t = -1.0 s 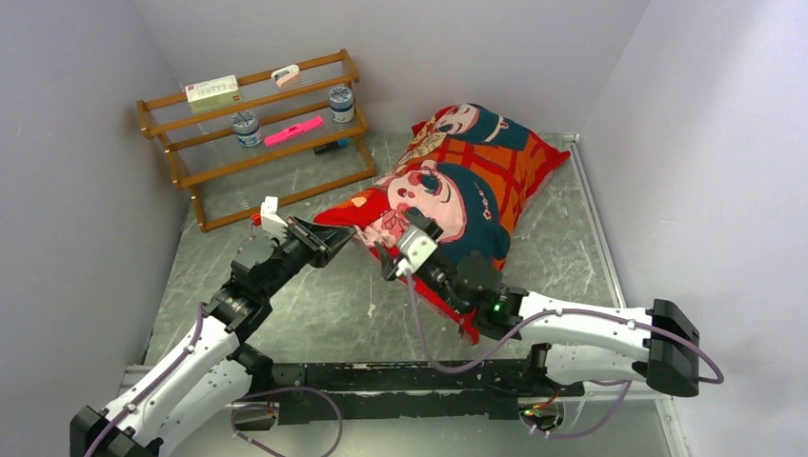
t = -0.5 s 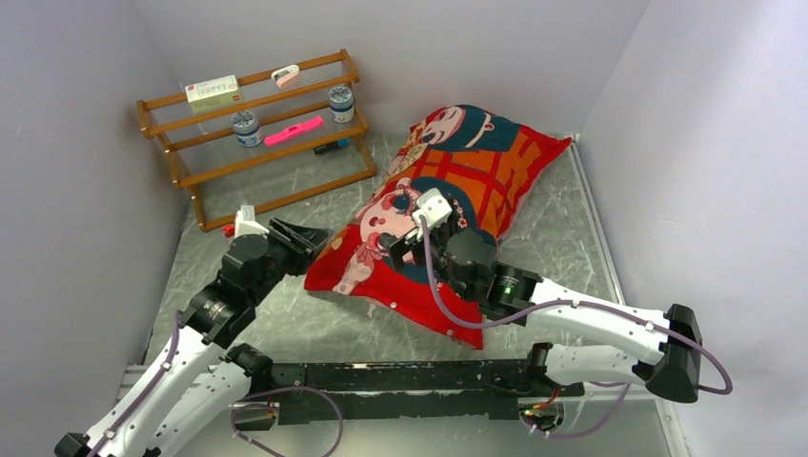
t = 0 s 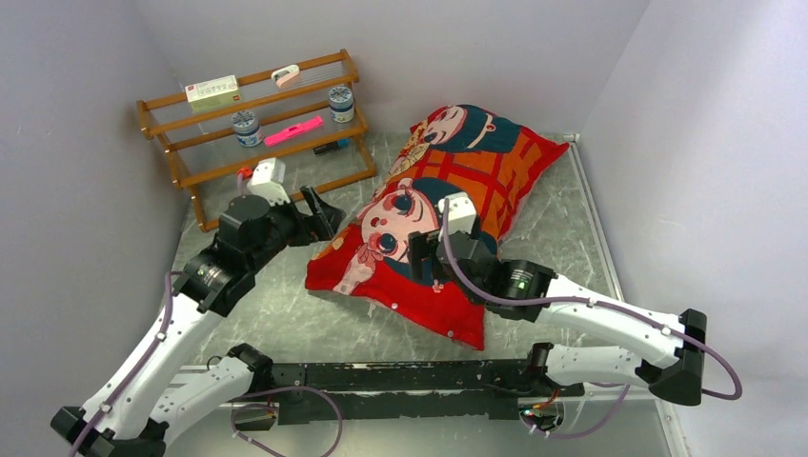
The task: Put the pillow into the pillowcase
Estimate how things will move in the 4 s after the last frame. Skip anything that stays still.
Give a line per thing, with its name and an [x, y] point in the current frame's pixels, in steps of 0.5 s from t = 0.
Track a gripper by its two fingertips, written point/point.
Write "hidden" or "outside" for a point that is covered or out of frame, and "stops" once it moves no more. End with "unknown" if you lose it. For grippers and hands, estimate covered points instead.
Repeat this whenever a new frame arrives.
robot's left gripper: [310, 216]/[342, 212] [300, 197]/[334, 209] [284, 209]/[319, 221] [281, 207]/[317, 219] [274, 205]/[311, 216] stops
robot's right gripper: [410, 251]/[449, 241] [483, 239]/[523, 243] [514, 242]/[550, 247] [511, 239]/[546, 244] [510, 237]/[545, 242] [508, 236]/[542, 240] [507, 234]/[541, 239] [503, 235]/[537, 238] [499, 234]/[535, 238]

